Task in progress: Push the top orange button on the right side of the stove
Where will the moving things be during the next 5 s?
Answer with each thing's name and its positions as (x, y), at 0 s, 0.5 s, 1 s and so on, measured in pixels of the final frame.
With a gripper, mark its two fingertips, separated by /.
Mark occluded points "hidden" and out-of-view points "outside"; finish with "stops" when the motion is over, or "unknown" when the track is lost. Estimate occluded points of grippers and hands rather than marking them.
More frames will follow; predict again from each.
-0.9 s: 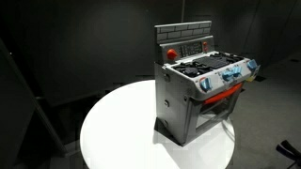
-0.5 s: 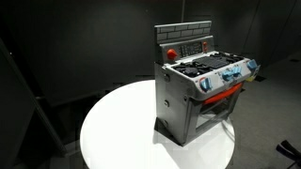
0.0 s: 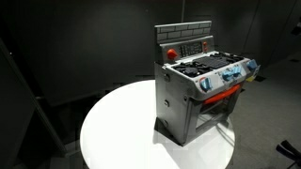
robot gripper: (293, 34)/(299, 31) (259, 35)/(271, 32) (240, 38)/(253, 35) (228, 40)/(241, 37) (224, 43)/(237, 39) (215, 45)/(228, 42) (211, 45)/(224, 41) (207, 44)/(220, 41) (206, 44)/(219, 41) (209, 45)/(222, 42) (222, 47)/(235, 44)

